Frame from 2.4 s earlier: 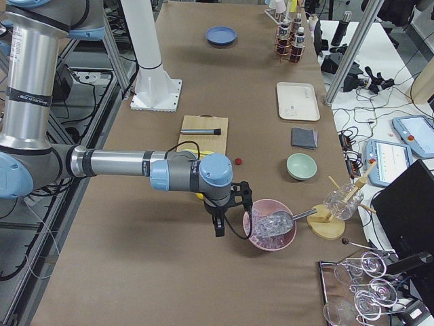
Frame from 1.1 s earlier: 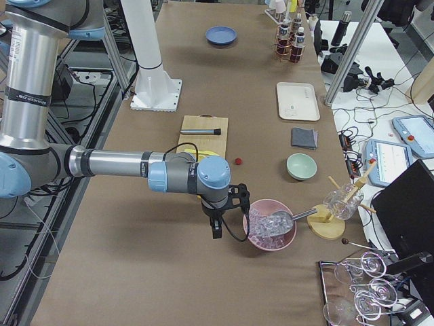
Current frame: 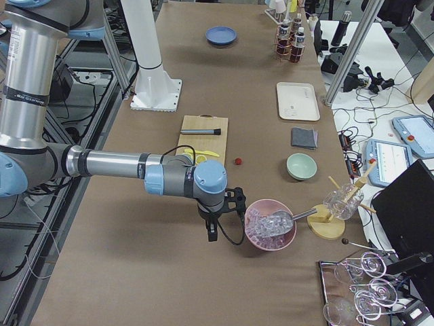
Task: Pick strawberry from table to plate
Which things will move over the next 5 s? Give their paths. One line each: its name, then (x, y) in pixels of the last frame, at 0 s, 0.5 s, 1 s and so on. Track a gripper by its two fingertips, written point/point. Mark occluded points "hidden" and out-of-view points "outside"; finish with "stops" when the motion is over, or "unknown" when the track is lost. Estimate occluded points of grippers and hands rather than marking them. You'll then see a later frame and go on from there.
blue plate: (221, 35) (221, 35) (221, 35) (221, 35) (221, 35) (221, 35) (221, 35) (223, 37) (228, 40) (232, 43) (236, 53)
robot's left gripper: outside outside outside/(228, 2) outside/(227, 4) (230, 5)/(227, 10) (229, 19)/(227, 24) (229, 25)/(227, 29) (226, 30)/(224, 32) (225, 33)/(225, 33) (231, 37)/(231, 37) (239, 49)/(239, 49)
robot's right gripper: (209, 212)/(212, 236) (208, 214)/(210, 238) (209, 213)/(212, 237) (213, 210)/(216, 234) (222, 201)/(226, 224) (225, 197)/(230, 219) (226, 196)/(230, 218) (226, 196)/(230, 218) (226, 194)/(231, 216) (228, 193)/(233, 214) (243, 176)/(247, 196)

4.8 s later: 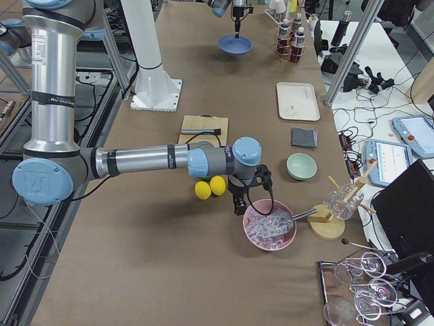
blue plate: (235, 45) (236, 66) (234, 81) (229, 91) (226, 99) stops
red strawberry: hidden (238, 162) (238, 162) (238, 162) (238, 162) (238, 162) (238, 162) (237, 155) (232, 124) (227, 106) (223, 101)
robot's left gripper: (237, 43)/(237, 43) (238, 61)/(238, 61) (229, 79)/(229, 79) (225, 87)/(225, 87) (225, 89)/(225, 91) (225, 86)/(227, 90) (225, 86)/(227, 91) (228, 85)/(229, 89) (239, 65)/(240, 70) (247, 49)/(247, 53) (245, 44)/(245, 48)
robot's right gripper: (236, 186)/(241, 207) (248, 162)/(252, 181) (249, 153)/(253, 171) (247, 149)/(250, 166) (243, 145)/(246, 161) (241, 151)/(244, 166) (238, 155)/(240, 165) (238, 156)/(239, 161) (238, 123)/(238, 128) (222, 96)/(221, 100) (223, 91)/(221, 96)

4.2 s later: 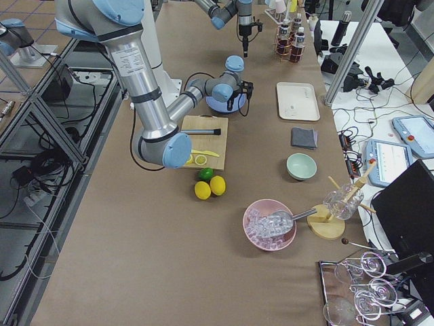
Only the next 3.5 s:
red strawberry: (229, 109) (225, 104) (221, 98) stops
robot's left gripper: (245, 55)/(244, 60) (246, 46)/(246, 50) (244, 44)/(244, 48) (249, 36)/(249, 40) (257, 11)/(255, 15) outside outside outside
robot's right gripper: (230, 106)/(229, 111) (221, 93)/(220, 97) (224, 91)/(222, 96) (231, 84)/(227, 96) (252, 104)/(251, 120) (258, 162)/(263, 182) (244, 204)/(250, 229) (241, 208)/(246, 233)

